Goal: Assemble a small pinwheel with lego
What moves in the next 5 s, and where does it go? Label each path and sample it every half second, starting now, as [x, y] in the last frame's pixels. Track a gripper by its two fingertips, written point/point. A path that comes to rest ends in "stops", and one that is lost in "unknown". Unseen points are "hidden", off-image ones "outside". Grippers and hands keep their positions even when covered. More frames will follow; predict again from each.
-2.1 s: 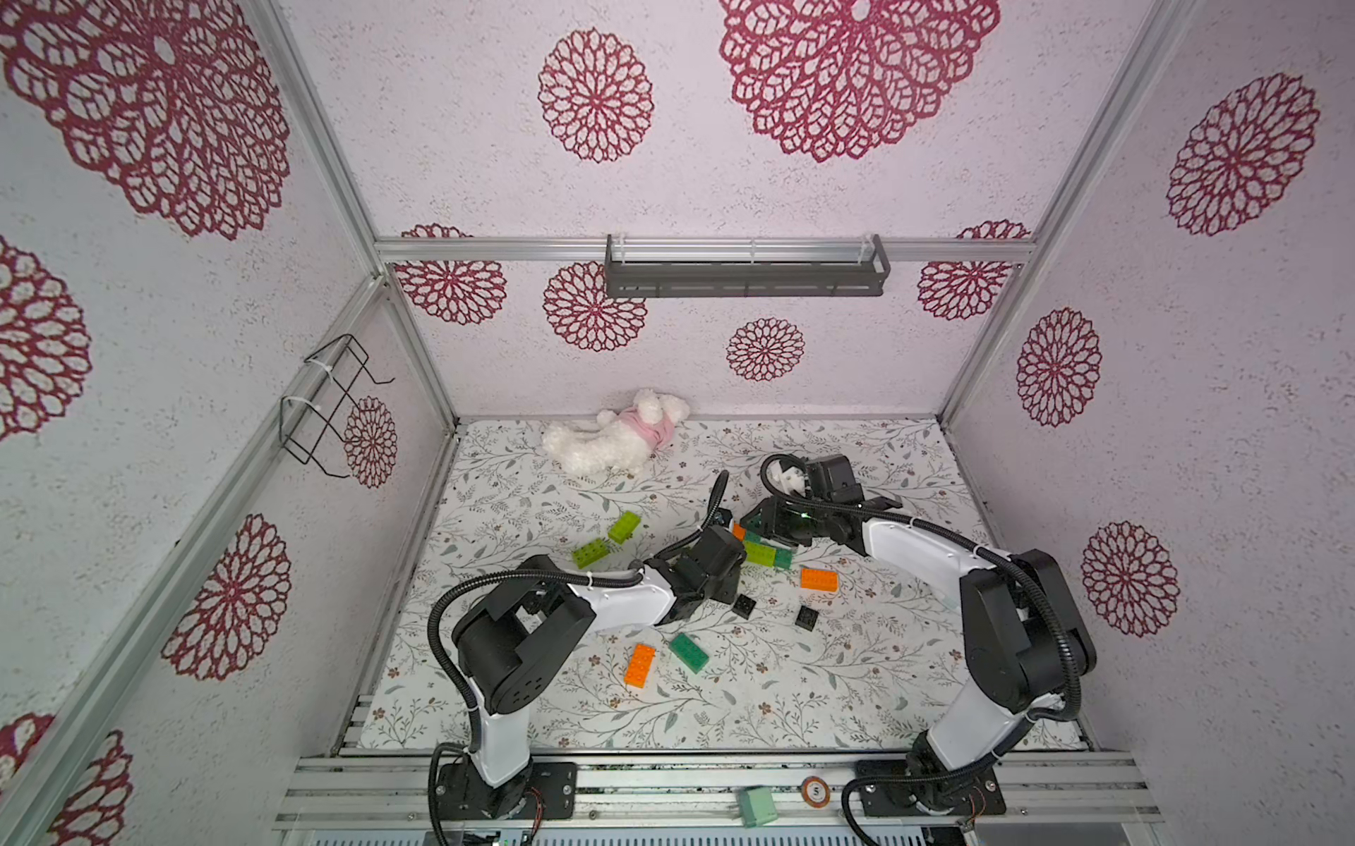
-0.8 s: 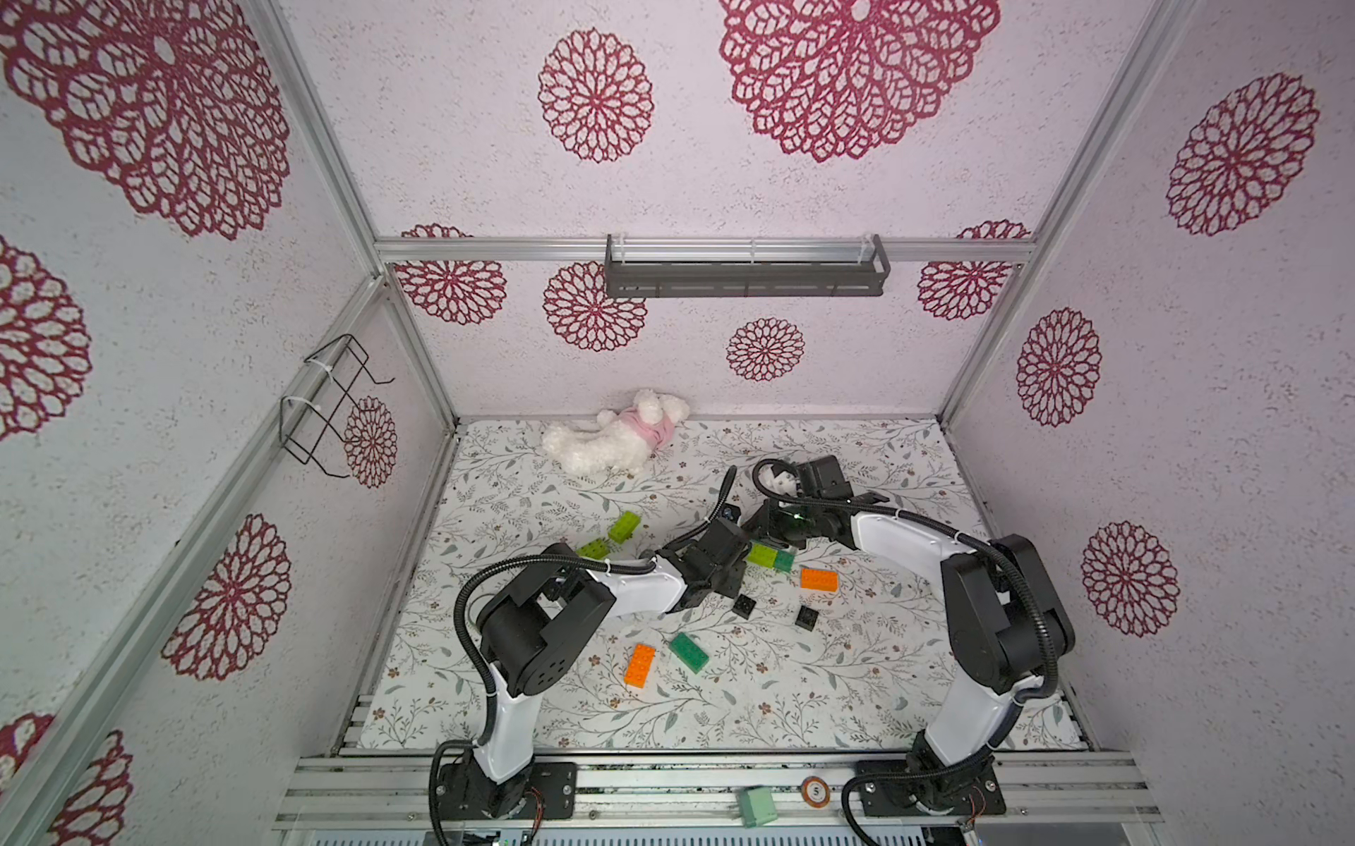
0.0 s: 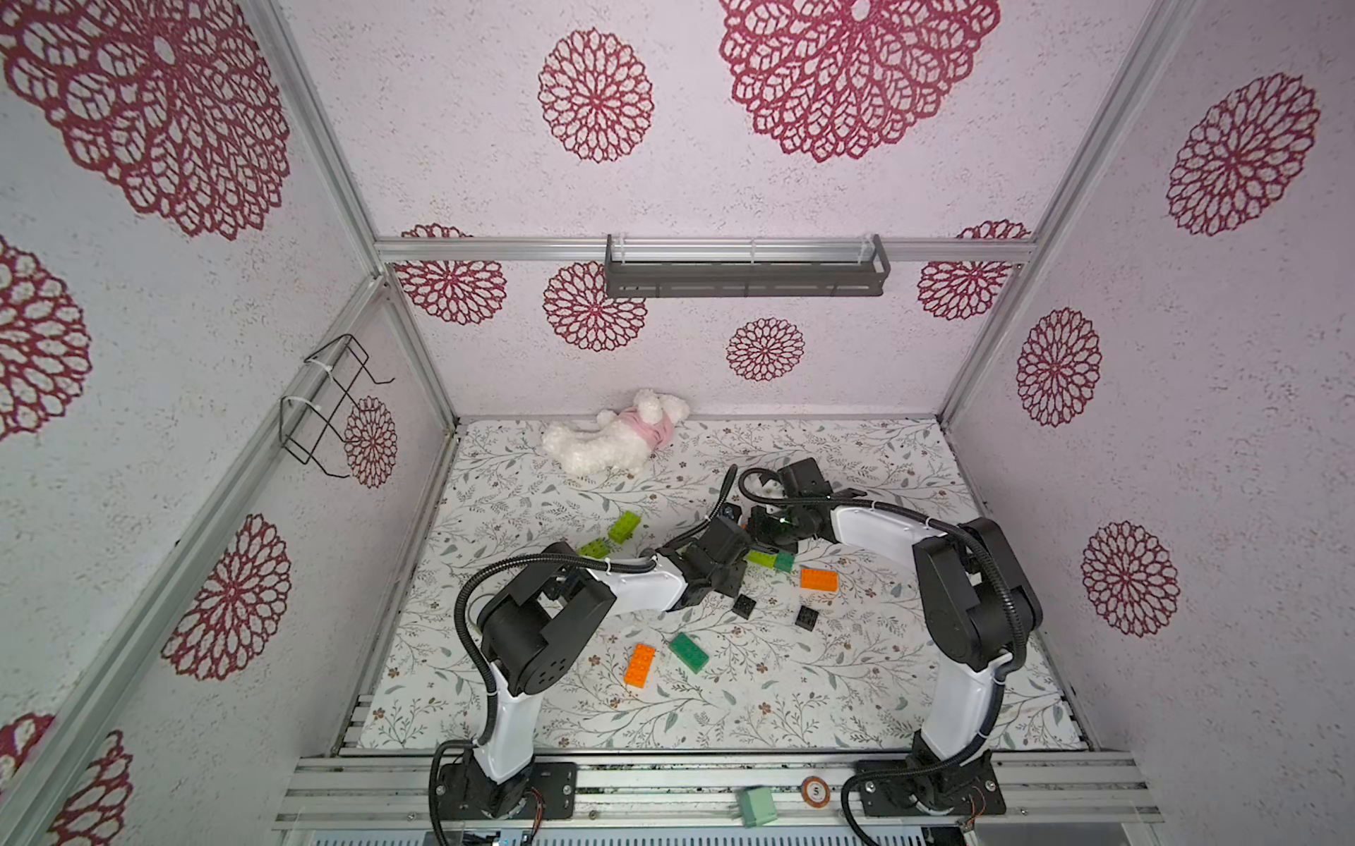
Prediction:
robot's left gripper: [718, 559]/[734, 565] [719, 559]/[734, 565] [718, 558]/[734, 563] [715, 553]/[735, 560] [684, 534]/[721, 544] [587, 493]/[640, 489] [569, 485]/[615, 475] [570, 509]/[617, 501] [582, 514]/[629, 510] [591, 524]/[637, 518] [596, 525]/[641, 520]
robot's right gripper: [737, 541]/[739, 542] [739, 537]/[741, 538] [742, 537]/[744, 537] [739, 536]/[741, 536] [727, 523]/[744, 526] [738, 525]/[780, 530] [724, 542]/[764, 546] [725, 551]/[770, 555] [785, 585]/[828, 593] [791, 600]/[822, 611] [799, 608]/[822, 616]

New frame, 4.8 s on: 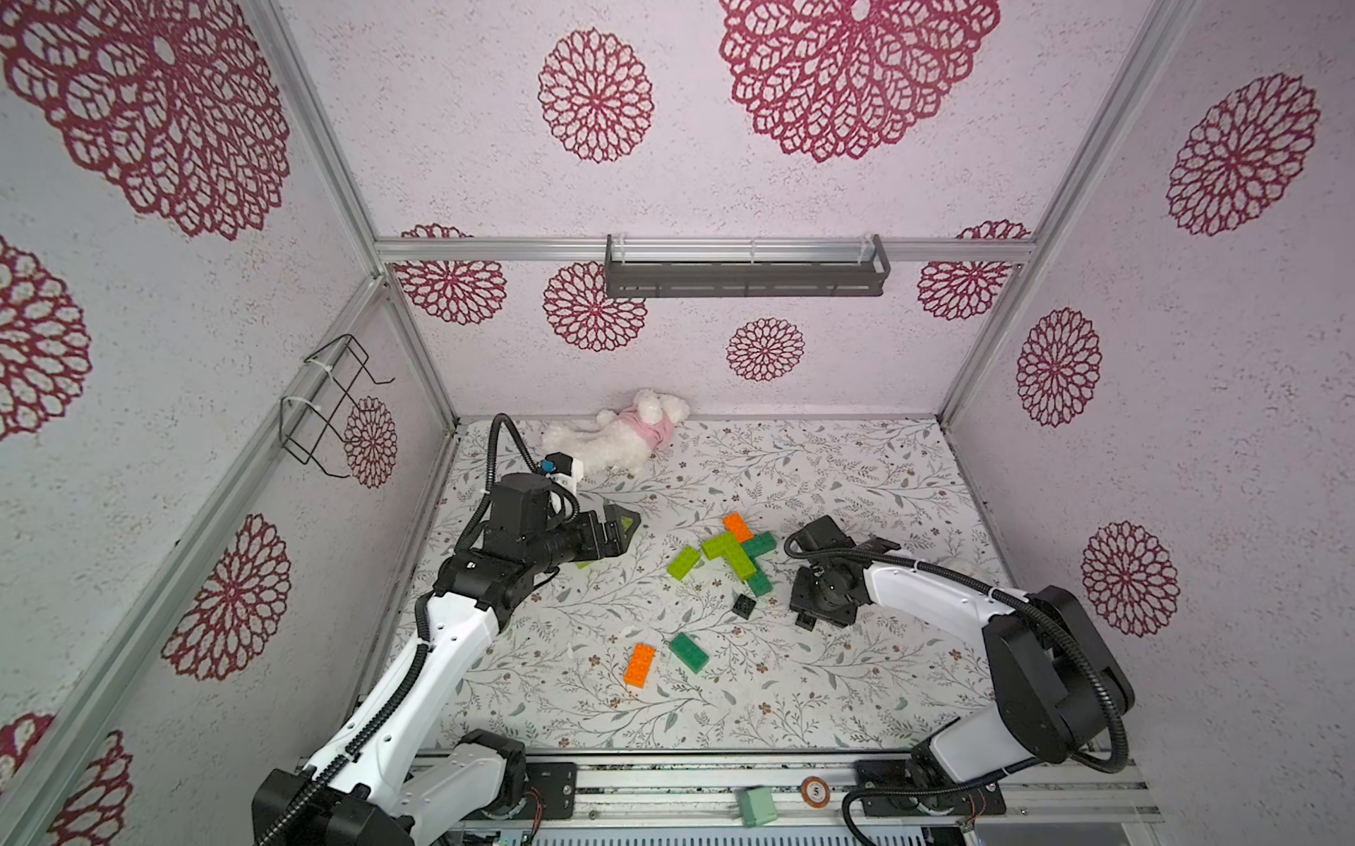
small black lego brick: [807, 618] [809, 622] [811, 611] [776, 569] [747, 535] stops
robot's left gripper: [595, 525]/[640, 519] [598, 526]/[643, 521] [599, 526]/[644, 522] [622, 530]/[662, 529] stops
robot's right gripper: [795, 604]/[822, 614] [802, 611]/[821, 618] [803, 602]/[821, 606] [756, 529]/[772, 528] [735, 531]/[750, 526] stops

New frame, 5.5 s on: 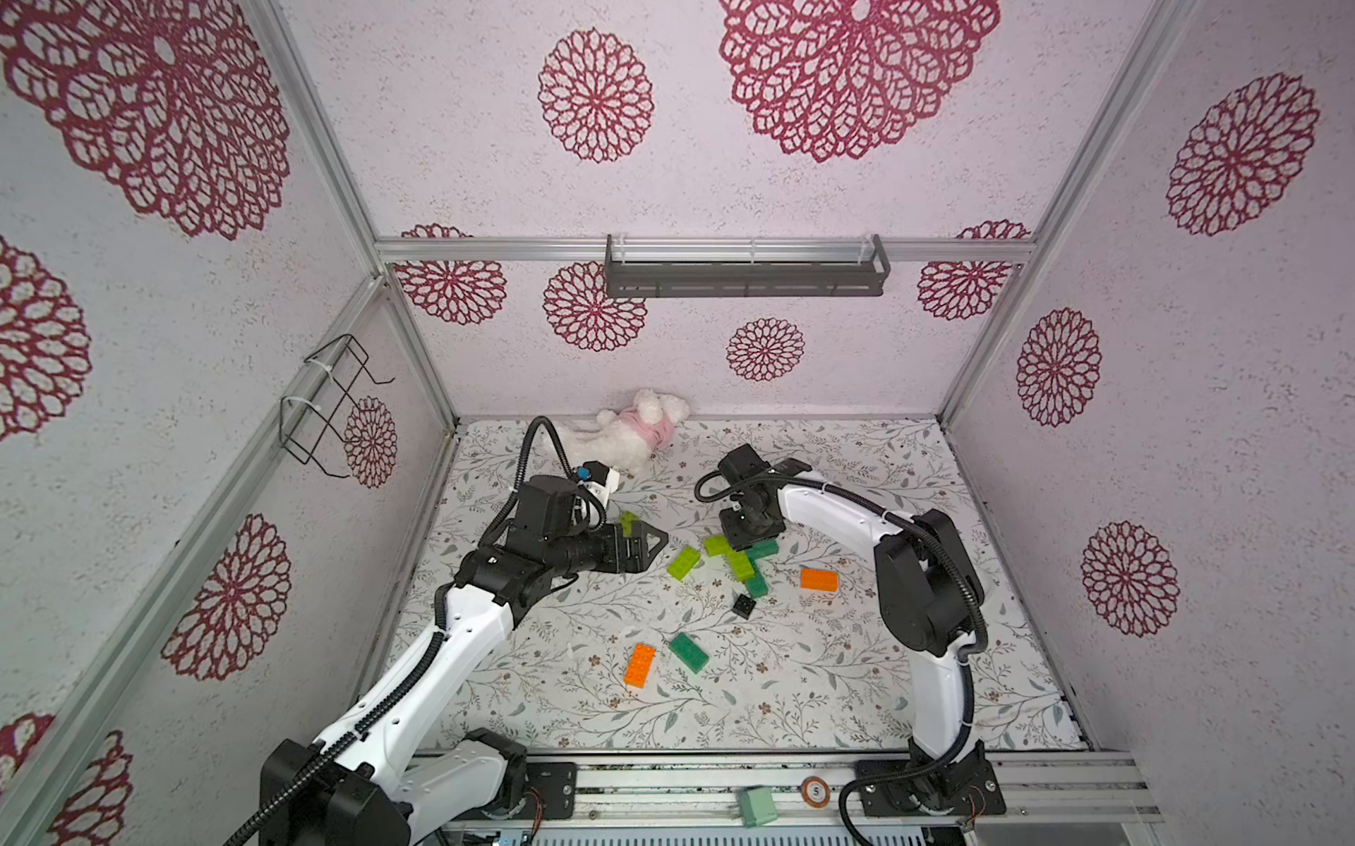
lime, green and orange lego pinwheel: [739, 552] [739, 552] [739, 552] [740, 543] [745, 527] [768, 507] [785, 491] stops
small black lego brick: [739, 541] [739, 541] [739, 541] [741, 531] [747, 514] [769, 494] [785, 478] stops
robot's left gripper: [625, 537]/[668, 540] [624, 538]/[668, 541] [624, 538]/[668, 541] [625, 540]/[669, 542] [623, 540]/[668, 543] [626, 540]/[671, 546] [626, 540]/[671, 546] [624, 540]/[670, 546] [606, 535]/[656, 540] [619, 576]/[667, 574] [612, 532]/[659, 529]
robot's right gripper: [731, 539]/[752, 534] [729, 542]/[753, 537] [734, 543]/[750, 539] [734, 544]/[750, 540] [740, 495]/[756, 493] [775, 479]/[790, 479] [780, 479]/[795, 479] [772, 479]/[799, 479] [777, 464]/[814, 464] [784, 522]/[835, 524] [773, 540]/[820, 543]

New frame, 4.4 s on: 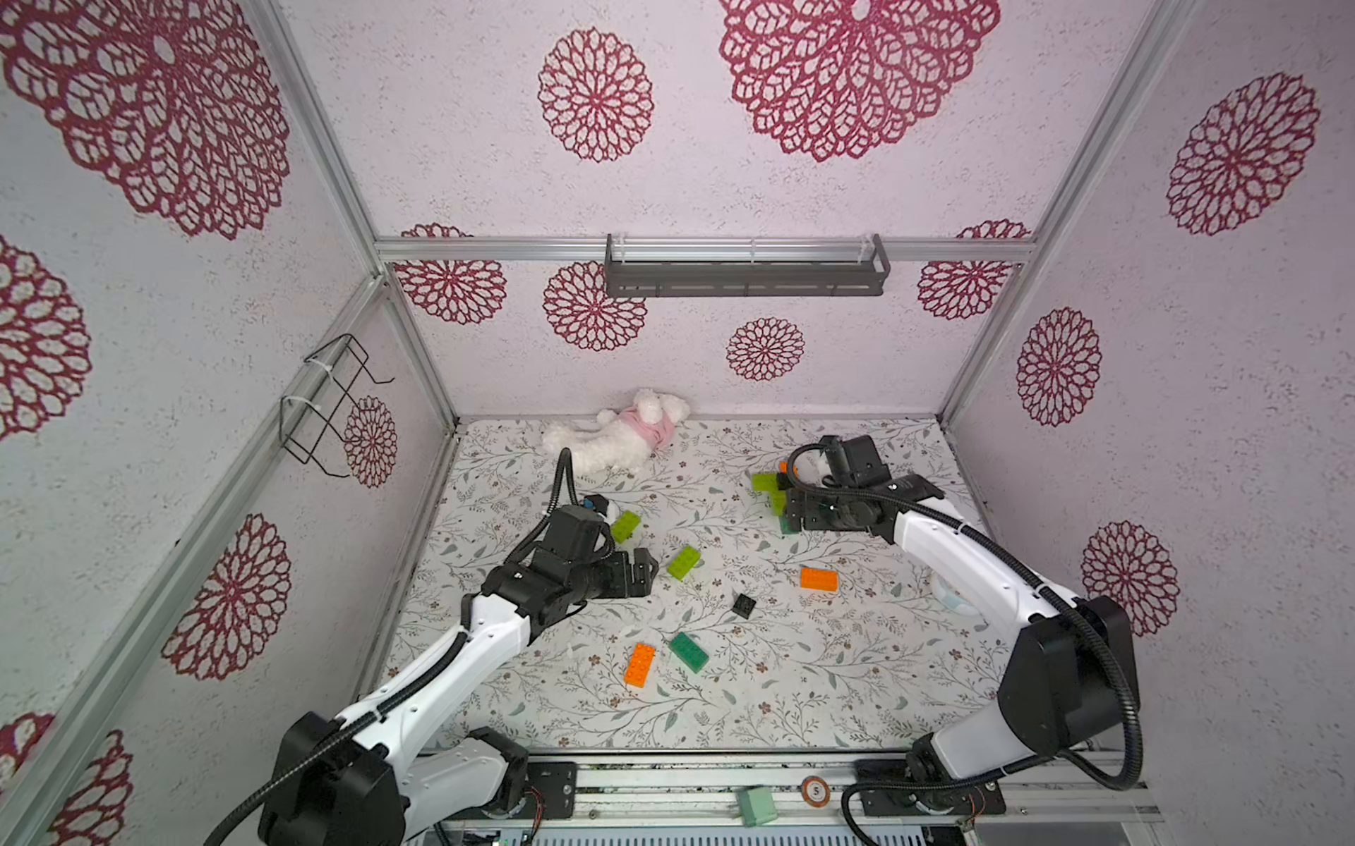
lime green lego brick: [625, 525] [625, 525] [622, 527] [620, 527] [658, 522] [700, 537] [708, 548] stops
robot's left gripper: [608, 571]/[658, 568] [622, 549]/[669, 547] [605, 525]/[640, 524] [615, 521]/[630, 521] [651, 518]/[667, 518] [703, 531]/[720, 532] [701, 544]/[717, 543] [698, 544]/[723, 542] [673, 545]/[714, 550] [660, 558]/[695, 567] [667, 565]/[689, 572]
robot's right gripper: [785, 512]/[834, 513] [776, 536]/[824, 539] [767, 547]/[813, 550] [766, 548]/[812, 551] [766, 549]/[812, 551] [770, 546]/[817, 549] [775, 547]/[822, 551] [777, 550]/[825, 554] [778, 551]/[826, 555] [773, 544]/[819, 549] [771, 545]/[816, 550]

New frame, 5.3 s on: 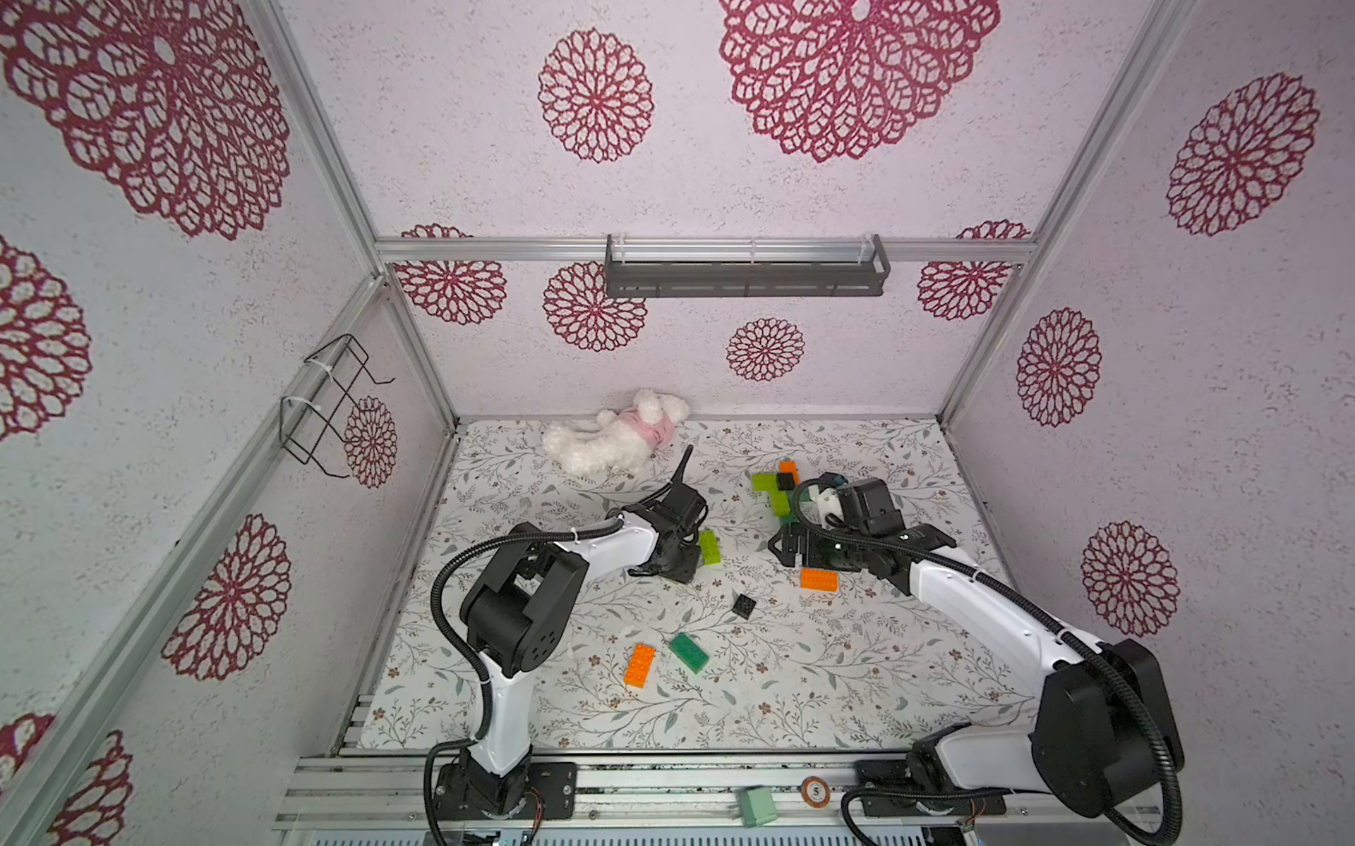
robot's left gripper: [668, 565]/[687, 571] [685, 585]/[702, 588] [705, 588]/[723, 588] [708, 582]/[726, 581] [705, 578]/[722, 575] [700, 577]/[726, 574] [689, 571]/[738, 568] [641, 510]/[689, 499] [615, 488]/[658, 476] [613, 504]/[656, 498] [612, 522]/[655, 516]
robot's right gripper: [770, 545]/[816, 550] [769, 538]/[814, 544] [778, 531]/[822, 538] [782, 533]/[826, 541] [782, 538]/[826, 545] [782, 538]/[826, 545] [791, 538]/[836, 547] [797, 541]/[842, 552] [788, 556]/[829, 568] [784, 578]/[823, 590] [791, 588]/[815, 592]

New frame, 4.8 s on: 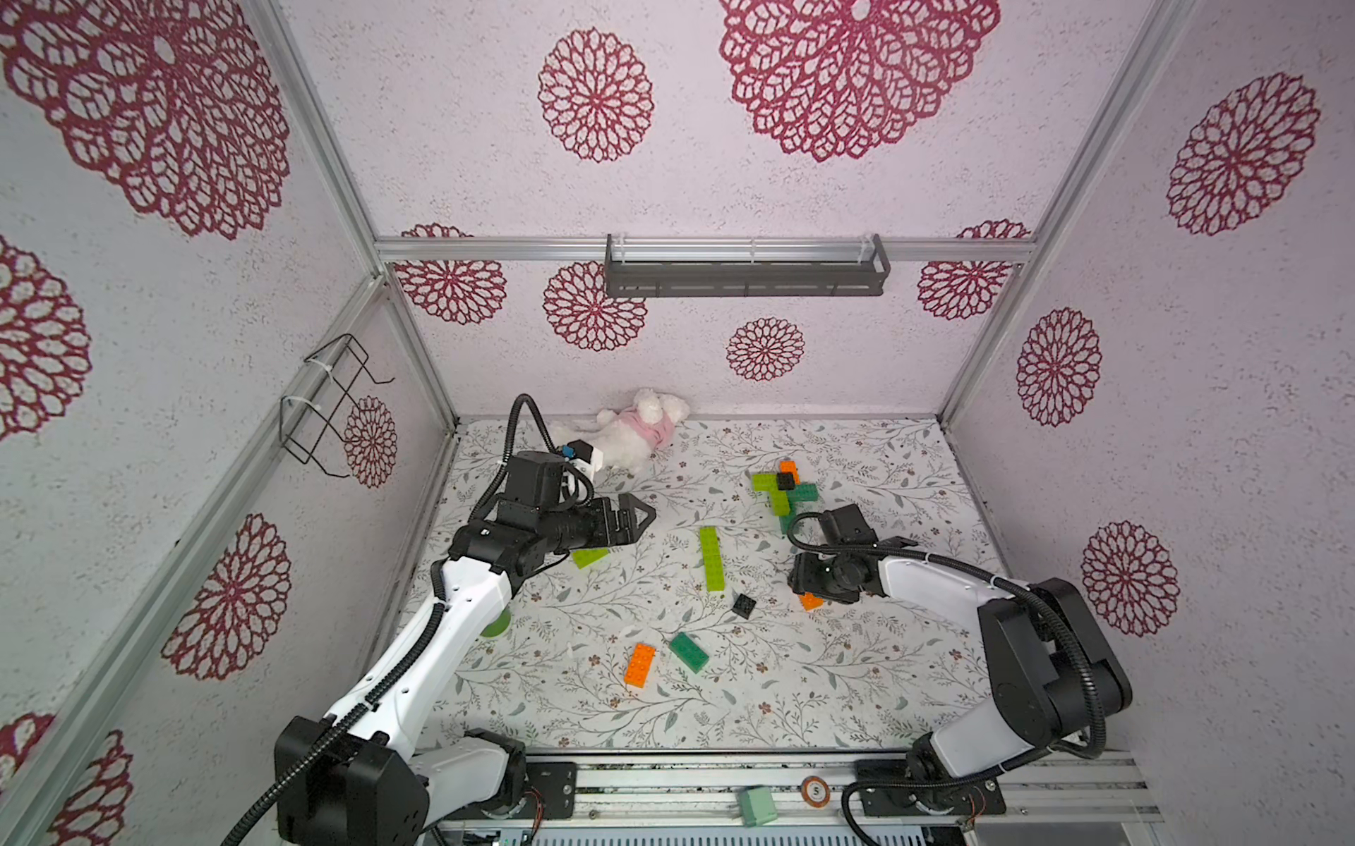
orange lego brick: [809, 592] [805, 594] [802, 592] [776, 569] [729, 552] stops
robot's left gripper: [611, 520]/[654, 514] [613, 522]/[656, 516] [613, 522]/[656, 516] [619, 529]/[663, 530] [610, 548]/[656, 552] stops
robot's right gripper: [790, 582]/[819, 588] [791, 586]/[810, 589] [791, 586]/[808, 588] [761, 555]/[778, 556] [715, 549]/[730, 548] stops

